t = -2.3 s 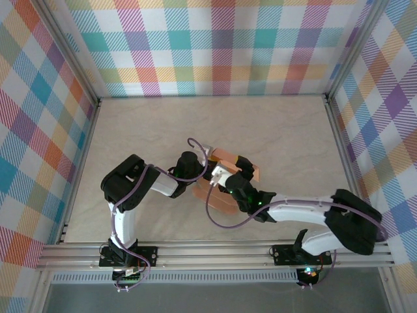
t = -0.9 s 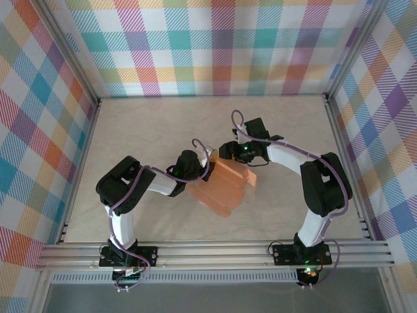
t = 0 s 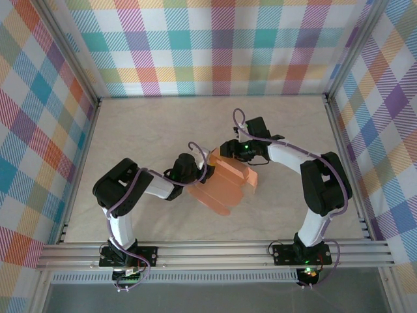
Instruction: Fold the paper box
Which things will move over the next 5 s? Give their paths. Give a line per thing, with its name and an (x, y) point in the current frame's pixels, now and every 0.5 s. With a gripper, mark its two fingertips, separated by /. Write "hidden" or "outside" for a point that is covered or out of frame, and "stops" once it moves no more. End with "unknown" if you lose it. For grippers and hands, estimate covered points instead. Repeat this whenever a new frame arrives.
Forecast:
orange paper box: (223, 181) (222, 181) (221, 181) (220, 181) (220, 180) (221, 179) (215, 177) (206, 182) stops
robot's left gripper: (206, 161)/(213, 165) (207, 157)/(214, 161) (212, 153)/(214, 154) (210, 153)/(215, 156) (211, 157)/(213, 158) (212, 158)/(212, 158) (209, 151)/(209, 151) (196, 158)/(196, 159) (196, 161)/(200, 166) (191, 130)/(209, 142) (125, 158)/(150, 151)
robot's right gripper: (220, 153)/(228, 156) (219, 154)/(227, 156) (218, 153)/(225, 156) (218, 153)/(225, 156) (217, 153)/(225, 156) (217, 147)/(229, 152) (236, 138)/(250, 143) (244, 146)/(258, 152) (246, 147)/(258, 153) (246, 148)/(259, 153) (237, 152)/(249, 155)

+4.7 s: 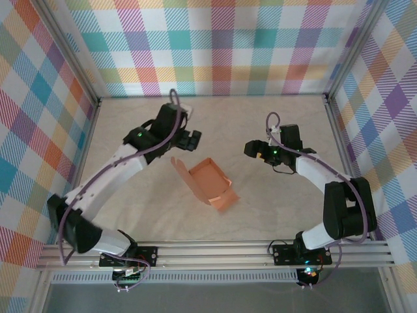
orange paper box: (207, 184) (207, 184) (207, 184) (207, 183) (208, 181) (208, 180) (207, 178) (206, 177) (205, 177) (205, 169) (226, 140)
robot's left gripper: (169, 124)/(193, 134) (143, 180)/(154, 174) (176, 182)/(182, 178) (186, 179)/(188, 178) (188, 176)/(190, 175) (186, 168)/(189, 167) (198, 156)/(202, 154) (176, 156)/(181, 153) (166, 166)/(172, 163) (164, 165)/(172, 162) (155, 164)/(169, 156)
robot's right gripper: (244, 150)/(258, 155) (230, 154)/(238, 155) (219, 160)/(222, 160) (214, 160)/(216, 160) (215, 163)/(217, 163) (223, 162)/(228, 162) (227, 159)/(236, 153) (217, 164)/(222, 154) (216, 165)/(218, 160) (219, 160)/(219, 160) (237, 143)/(238, 143)

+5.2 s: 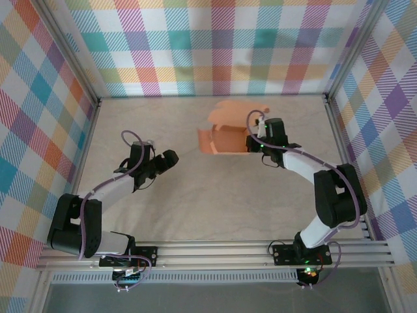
orange paper box: (234, 128) (238, 124) (237, 128) (235, 133) (229, 138) (227, 148) (222, 149) (217, 145) (216, 144) (216, 143) (216, 140)
robot's left gripper: (161, 166)/(175, 157) (186, 148)/(192, 142) (203, 137)/(207, 134) (211, 143)/(215, 141) (208, 152)/(212, 150) (209, 156)/(211, 155) (205, 157)/(207, 157) (201, 163)/(203, 162) (201, 165)/(203, 165) (198, 165)/(202, 165) (193, 161)/(205, 160)
robot's right gripper: (247, 140)/(248, 140) (245, 141)/(245, 141) (243, 146)/(244, 147) (243, 149)/(244, 149) (245, 148)/(246, 148) (246, 150)/(246, 150) (242, 154)/(242, 155) (237, 155)/(238, 155) (236, 154)/(237, 154) stops

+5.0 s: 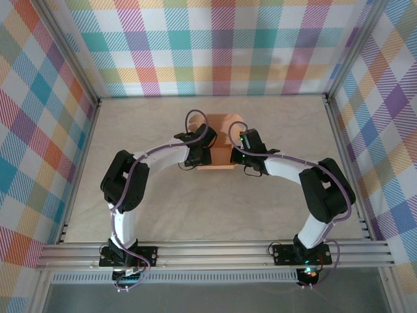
robot's left gripper: (193, 161)/(205, 160) (184, 157)/(206, 154) (175, 153)/(197, 149) (182, 157)/(195, 153) (198, 164)/(201, 163) (202, 164)/(204, 163) (202, 163)/(204, 163) (202, 163)/(204, 163) (203, 164)/(204, 163) (202, 164)/(204, 163) (196, 164)/(203, 162)
robot's right gripper: (233, 154)/(234, 154) (237, 157)/(239, 157) (233, 150)/(246, 151) (239, 156)/(243, 156) (237, 155)/(238, 156) (236, 158)/(238, 158) (237, 156)/(238, 156) (237, 157)/(238, 156) (238, 156)/(238, 156) (236, 159)/(243, 156) (233, 149)/(247, 146)

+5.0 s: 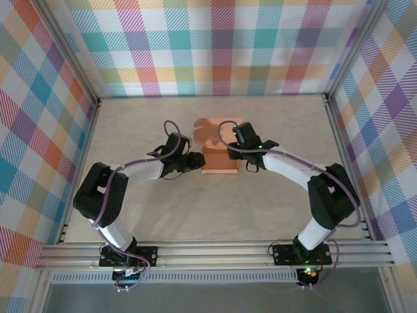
orange paper box: (220, 145) (220, 145) (220, 145) (220, 146) (220, 147) (217, 150) (215, 157) stops
robot's left gripper: (196, 164)/(203, 162) (178, 143)/(198, 141) (171, 146)/(192, 145) (169, 149)/(190, 148) (169, 148)/(190, 148) (171, 136)/(189, 144) (185, 138)/(191, 146) (189, 148)/(191, 151) (190, 149)/(190, 149) (190, 145)/(192, 150) (178, 139)/(184, 148)
robot's right gripper: (233, 149)/(246, 146) (241, 136)/(253, 132) (236, 134)/(243, 126) (239, 135)/(240, 132) (242, 134)/(242, 134) (239, 139)/(239, 139) (236, 143)/(236, 143) stops

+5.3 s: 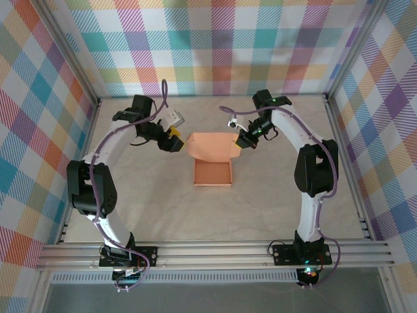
orange paper box: (213, 158) (213, 160) (213, 161) (214, 159) (215, 151) (216, 146) (220, 146) (221, 149) (221, 152) (224, 155) (226, 158)
robot's left gripper: (180, 136)/(185, 145) (189, 140)/(192, 146) (193, 146)/(193, 146) (193, 146)/(193, 146) (197, 137)/(197, 137) (202, 131)/(202, 131) (205, 135)/(205, 135) (206, 139)/(206, 139) (205, 144)/(205, 144) (205, 153)/(205, 153) (207, 156)/(207, 156)
robot's right gripper: (236, 146)/(236, 146) (236, 148)/(236, 148) (235, 148)/(235, 148) (235, 149)/(235, 149) (235, 140)/(235, 140) (237, 138)/(237, 138) (238, 138)/(238, 138) (239, 141)/(239, 141) (238, 148)/(238, 148) (236, 152)/(238, 152) (223, 146)/(243, 142)

